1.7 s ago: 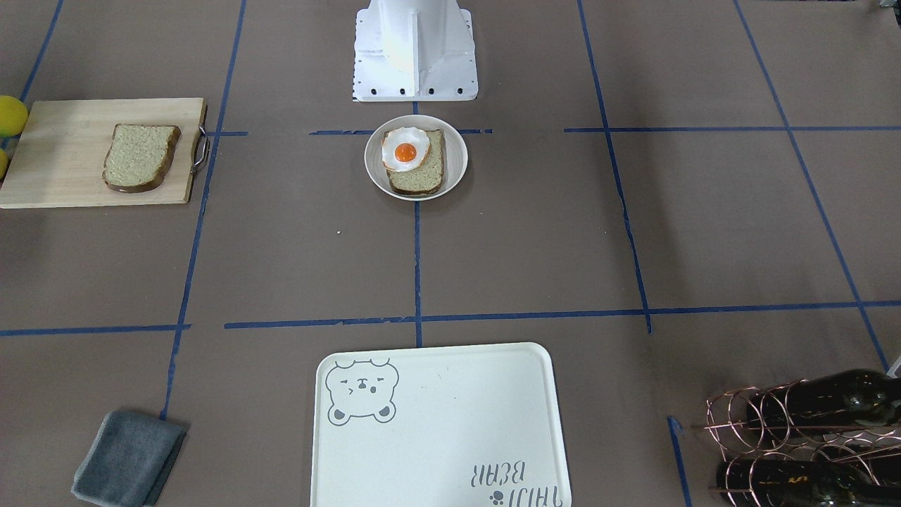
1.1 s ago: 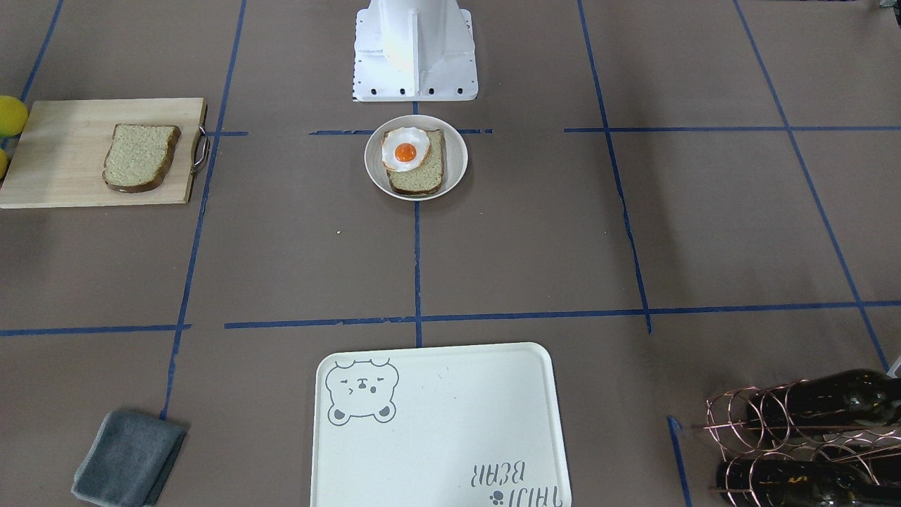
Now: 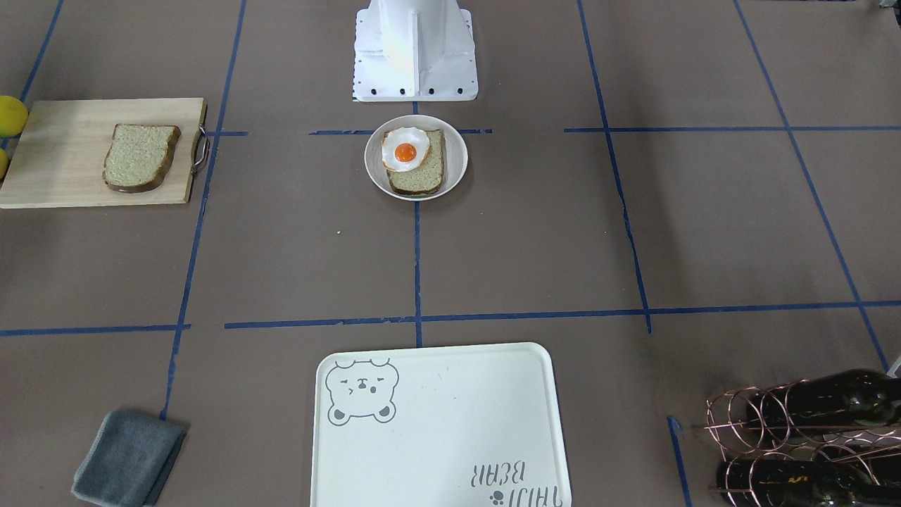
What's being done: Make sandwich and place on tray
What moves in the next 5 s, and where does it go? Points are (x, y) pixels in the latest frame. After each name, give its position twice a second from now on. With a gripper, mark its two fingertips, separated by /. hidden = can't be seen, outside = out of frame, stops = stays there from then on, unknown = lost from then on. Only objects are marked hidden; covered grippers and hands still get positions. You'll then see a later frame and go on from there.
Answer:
plain bread slice: (141, 156) (141, 156) (141, 156) (141, 156) (141, 156) (141, 156) (144, 155) (148, 154) (168, 153) (236, 151) (303, 148)
robot's right gripper: outside (19, 164)/outside (100, 159)/(58, 168) (115, 156)/(85, 162) (119, 156)/(91, 162) (122, 157)/(96, 163) (118, 160)/(105, 163) (117, 160)/(113, 160) (136, 141)/(133, 142) (194, 148)/(192, 148) (294, 151)/(292, 152)

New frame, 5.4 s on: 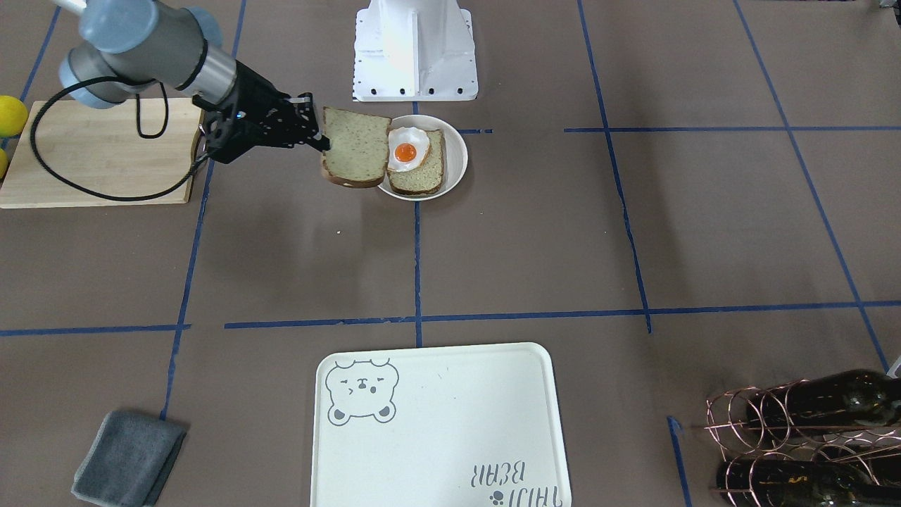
plain bread slice: (355, 146) (415, 154) (421, 154) stops
robot's left gripper: outside outside outside outside outside outside (898, 189)/(846, 161) (741, 187)/(701, 155) (592, 165)/(557, 141) (516, 157)/(482, 139) (484, 166)/(457, 154)
robot's right gripper: (368, 147)/(366, 148) (396, 154)/(394, 155) (397, 152)/(391, 156) (368, 169)/(332, 185) (272, 220)/(226, 233) (117, 245)/(62, 262) outside outside stops

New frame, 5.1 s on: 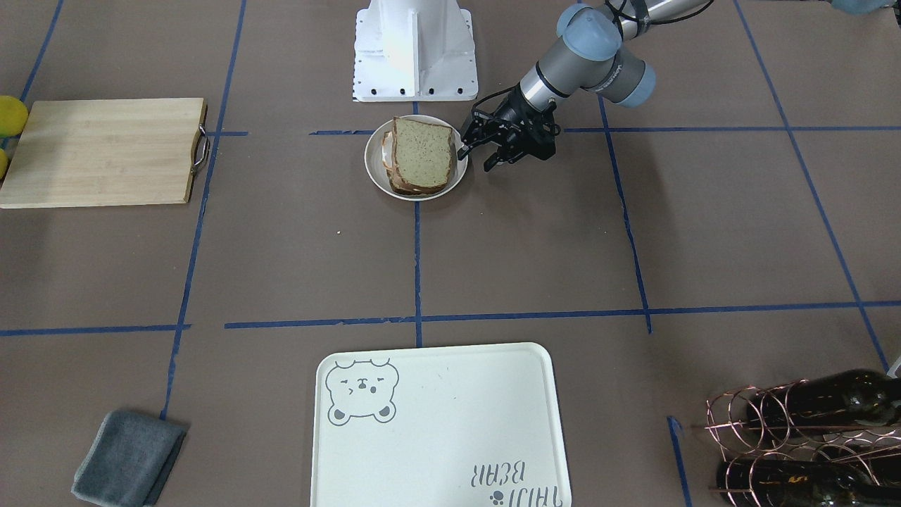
plain bread slice: (422, 154) (424, 150) (425, 146) (429, 165) (436, 206) (443, 247) (446, 306) (448, 361) (450, 401) (452, 434) (452, 434)
round white plate: (415, 158) (414, 154) (413, 150) (416, 169) (422, 209) (429, 249) (432, 305) (433, 359) (437, 401) (439, 437) (439, 437)
plain bread slice: (415, 162) (414, 158) (413, 154) (416, 173) (422, 214) (428, 255) (430, 311) (432, 365) (436, 406) (439, 441) (439, 441)
fried egg: (405, 149) (405, 145) (404, 141) (407, 160) (412, 200) (418, 239) (420, 295) (421, 350) (423, 394) (424, 431) (424, 431)
robot's left gripper: (479, 167)/(454, 156) (466, 166)/(451, 159) (456, 159)/(454, 159) (456, 156)/(454, 155) (475, 181)/(474, 181) (484, 238)/(483, 237) (497, 323)/(495, 323) (497, 384)/(495, 384) (502, 417)/(500, 417) (516, 423)/(483, 420) (521, 408)/(465, 399)

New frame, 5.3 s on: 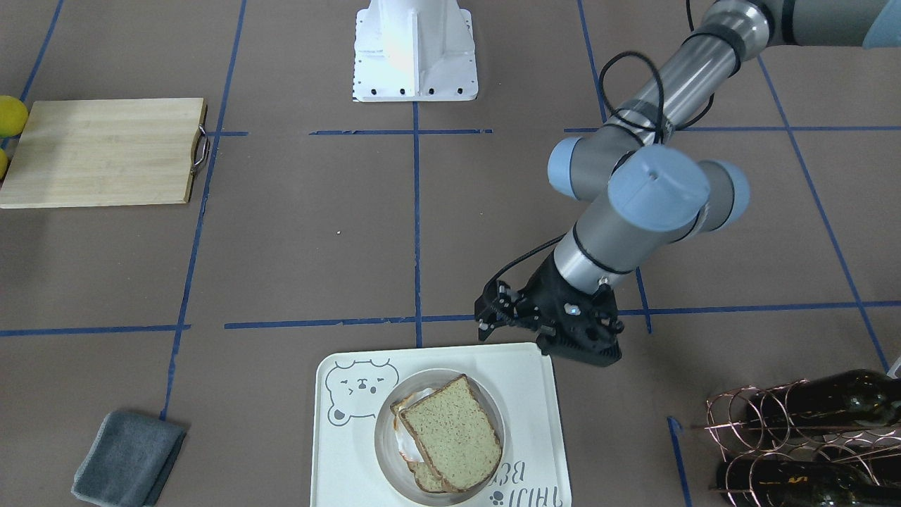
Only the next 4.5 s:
robot's left gripper: (536, 353)/(480, 340) (648, 235)/(592, 214) (860, 210)/(796, 192) outside outside stops

